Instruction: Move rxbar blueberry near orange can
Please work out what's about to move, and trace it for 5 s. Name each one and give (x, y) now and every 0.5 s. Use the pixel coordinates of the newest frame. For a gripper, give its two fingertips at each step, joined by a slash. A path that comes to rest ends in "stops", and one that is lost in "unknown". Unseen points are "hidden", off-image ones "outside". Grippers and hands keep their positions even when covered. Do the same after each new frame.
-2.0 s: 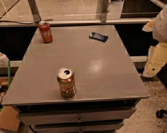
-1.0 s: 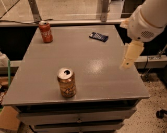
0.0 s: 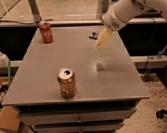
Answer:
dark blue snack bar: (99, 37) (99, 37) (99, 37) (99, 37) (99, 37) (99, 37) (99, 37) (98, 37) (97, 37) (97, 38) (94, 35)
robot gripper: (95, 48)/(102, 18) (95, 44)/(103, 18) (95, 40)/(103, 19) (95, 39)/(104, 24) (95, 40)/(103, 28) (95, 42)/(102, 31) (94, 44)/(101, 34) (95, 43)/(100, 36) (96, 43)/(99, 38) (98, 42)/(100, 38) (97, 39)/(98, 35)

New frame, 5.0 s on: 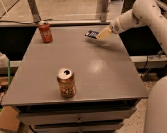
dark blue snack bar: (94, 35) (92, 35) (94, 41) (93, 40) (93, 44) (93, 53) (93, 66) (88, 75) (86, 79) (84, 81) (83, 81)
orange soda can: (67, 82) (67, 82) (67, 82) (67, 82) (67, 82) (67, 82) (67, 82) (67, 82) (65, 84) (62, 87) (61, 88)
robot gripper: (97, 39)/(98, 35) (96, 39)/(97, 34) (99, 44)/(100, 38) (97, 43)/(99, 36) (98, 48)/(100, 40) (99, 57)/(100, 48) (98, 70)/(98, 61) (94, 78)/(94, 68) (92, 82)/(91, 72) (90, 85)/(89, 74) (89, 84)/(88, 73)

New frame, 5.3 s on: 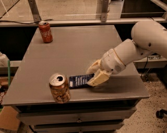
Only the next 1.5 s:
robot gripper: (88, 84)/(87, 73) (91, 89)/(88, 65) (96, 88)/(93, 57) (100, 86)/(97, 53)

